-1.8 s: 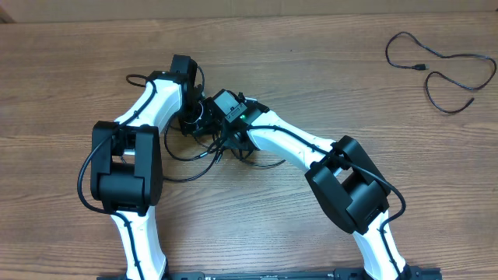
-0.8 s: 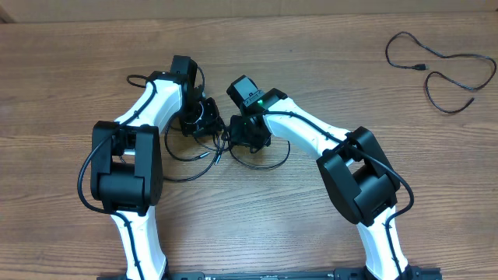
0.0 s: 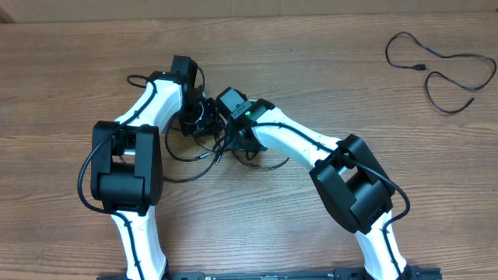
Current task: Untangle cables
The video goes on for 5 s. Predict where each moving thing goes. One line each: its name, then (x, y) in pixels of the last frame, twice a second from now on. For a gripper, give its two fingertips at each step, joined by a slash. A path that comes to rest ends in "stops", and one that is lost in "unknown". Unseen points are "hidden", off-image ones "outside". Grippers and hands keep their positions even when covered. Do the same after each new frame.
thick black cable: (191, 149) (192, 148) (195, 148) (198, 148) (203, 145) (214, 132) (212, 128) (204, 127) (202, 129) (204, 132) (206, 132)
thin black cable: (239, 150) (246, 144) (249, 144) (251, 143) (256, 142) (266, 136) (264, 136) (258, 141) (252, 146) stops
robot's left gripper: (215, 133)/(221, 130) (209, 134)/(216, 130) (205, 134)/(221, 125) (212, 134)/(218, 132) (234, 132)/(235, 132) (248, 117)/(248, 117) (237, 111)/(237, 111) (234, 109)/(234, 109) (231, 115)/(231, 115) (204, 108)/(216, 106) (206, 143)/(218, 142)
robot's right gripper: (240, 145)/(249, 146) (265, 140)/(274, 141) (250, 132)/(261, 132) (253, 120)/(265, 122) (262, 124)/(273, 127) (258, 122)/(262, 122) (265, 123)/(272, 122) (255, 126)/(263, 126) (259, 127)/(269, 128) (266, 132)/(280, 132) (266, 131)/(280, 131)

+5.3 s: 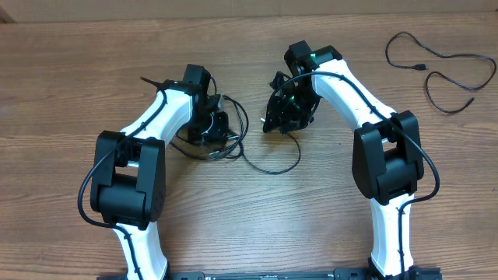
thick black cable: (209, 131) (216, 123) (220, 119) (223, 115) (223, 111) (219, 117) (225, 125) (231, 125) (236, 119) (234, 113) (214, 105)
thin black cable: (254, 149) (262, 137) (262, 129) (265, 122) (265, 121) (264, 133) (264, 146) (264, 147) (269, 145) (267, 138) (248, 137)
robot's left gripper: (225, 142)/(225, 142) (241, 124)/(241, 124) (246, 116)/(246, 116) (245, 117)/(245, 117) (250, 103)/(251, 103) (247, 122)/(247, 122) (232, 139)/(248, 134) (243, 129)/(267, 136) (255, 138)/(257, 139) (263, 100)/(263, 100) (253, 92)/(253, 92)
robot's right gripper: (266, 131)/(280, 131) (262, 132)/(276, 133) (263, 127)/(277, 127) (285, 109)/(297, 113) (263, 132)/(276, 134) (252, 123)/(262, 127) (263, 127)/(276, 129) (315, 106)/(329, 113) (316, 106)/(330, 113) (299, 98)/(307, 107) (276, 102)/(283, 109)

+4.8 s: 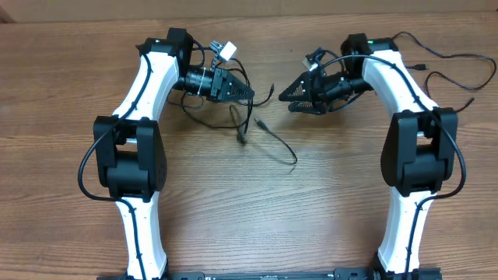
thick black cable: (220, 101) (204, 112) (192, 112) (190, 113) (189, 113) (189, 113) (190, 113) (194, 115) (199, 119) (193, 115) (183, 118)
thin black cable: (258, 131) (233, 145) stops
robot's left gripper: (253, 93)/(253, 93) (234, 104)/(234, 104) (212, 107)/(217, 104) (188, 102)/(201, 93) (178, 125)/(193, 120) (182, 131)/(194, 130) (193, 119)/(206, 117) (220, 129)/(224, 128) (225, 123)/(235, 122) (221, 113)/(240, 115) (216, 116)/(217, 116)
robot's right gripper: (282, 99)/(289, 107) (275, 103)/(280, 109) (238, 128)/(251, 128) (247, 122)/(275, 121) (249, 121)/(276, 120) (249, 121)/(276, 120) (246, 116)/(272, 114) (249, 125)/(276, 126) (277, 104)/(300, 117) (274, 107)/(299, 119) (273, 107)/(298, 119)

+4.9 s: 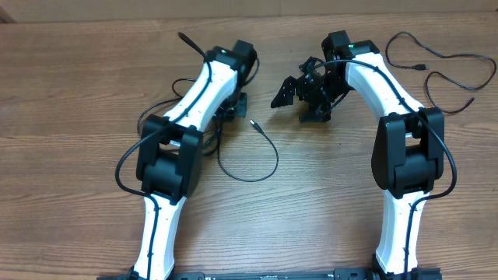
thick black cable: (185, 117) (175, 122) (191, 126) (208, 131) stops
thin black cable: (232, 147) (227, 149) (238, 150) (249, 151) stops
robot's left gripper: (223, 119)/(223, 119) (193, 125)/(204, 125) (215, 127)/(224, 126) (234, 134)/(246, 134) (211, 136)/(221, 134) (214, 150)/(220, 148) (220, 171)/(229, 163) (224, 165)/(232, 156) (234, 164)/(240, 153) (232, 158)/(238, 145) (230, 160)/(235, 149)
robot's right gripper: (274, 107)/(299, 119) (250, 119)/(277, 125) (258, 120)/(287, 125) (285, 112)/(313, 122) (280, 116)/(308, 126) (261, 122)/(287, 126) (247, 122)/(264, 120) (246, 125)/(261, 122) stops

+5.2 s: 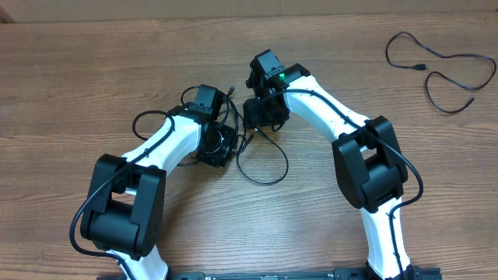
robot's left gripper: (229, 160)/(234, 149) (232, 161)/(237, 151) (233, 157)/(236, 150) (234, 156)/(236, 151) (236, 157)/(238, 152) (236, 154)/(237, 154) (242, 151)/(242, 151) (237, 152)/(237, 152) (232, 147)/(232, 146) (234, 143)/(234, 143) (231, 137)/(231, 136)
robot's right gripper: (246, 126)/(262, 123) (247, 126)/(262, 124) (247, 127)/(262, 124) (247, 127)/(263, 124) (247, 127)/(263, 124) (249, 131)/(267, 129) (248, 126)/(266, 124) (250, 132)/(269, 130) (251, 143)/(270, 144) (250, 148)/(268, 149) (254, 148)/(272, 149)

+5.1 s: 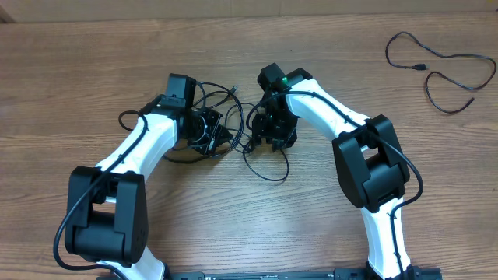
thin black cable: (255, 144) (252, 142) (256, 143) (257, 145) (257, 147) (259, 148) (266, 147) (271, 143) (268, 135) stops
robot's left gripper: (230, 135)/(230, 135) (226, 130)/(226, 130) (229, 124)/(229, 124) (219, 135)/(222, 134) (206, 130)/(216, 125) (218, 140)/(227, 137) (242, 131)/(242, 131) (245, 122)/(245, 122) (229, 110)/(230, 110) (224, 108)/(224, 108) (224, 108)/(224, 108)
robot's right gripper: (254, 148)/(272, 150) (254, 148)/(272, 149) (259, 147)/(277, 148) (261, 146)/(280, 146) (260, 144)/(279, 143) (262, 143)/(276, 142) (273, 128)/(290, 129) (269, 129)/(286, 131) (282, 146)/(302, 147) (270, 130)/(290, 133) (262, 131)/(281, 135)

